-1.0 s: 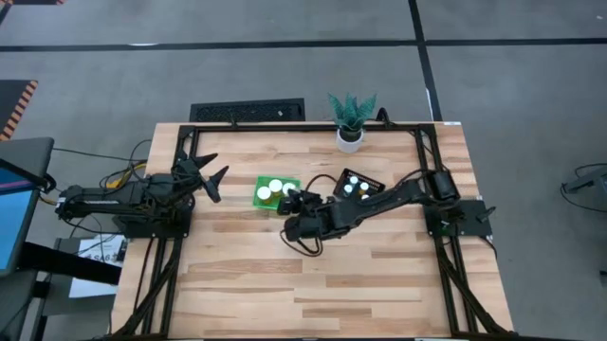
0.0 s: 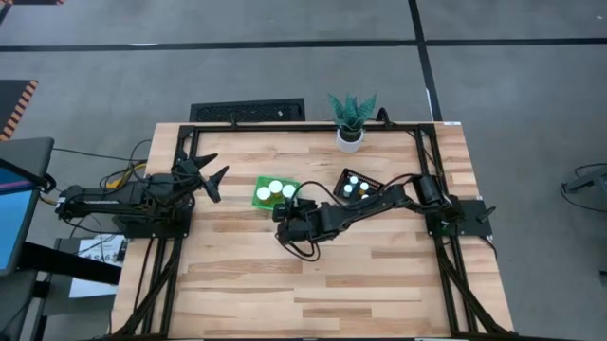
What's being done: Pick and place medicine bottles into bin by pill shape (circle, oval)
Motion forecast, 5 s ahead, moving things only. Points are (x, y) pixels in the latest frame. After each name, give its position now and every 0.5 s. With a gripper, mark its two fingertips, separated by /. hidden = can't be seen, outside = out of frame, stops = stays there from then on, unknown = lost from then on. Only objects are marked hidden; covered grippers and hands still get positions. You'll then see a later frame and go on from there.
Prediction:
left gripper: (218, 153)/(229, 166) (218, 153)/(229, 166) (217, 152)/(229, 164) (223, 157)/(232, 170) (226, 161)/(234, 175) (227, 167)/(234, 180) stops
right gripper: (291, 205)/(282, 206) (293, 205)/(280, 206) (300, 206)/(286, 201) (362, 159)/(356, 167) (386, 153)/(383, 165) (385, 167)/(381, 178) stops

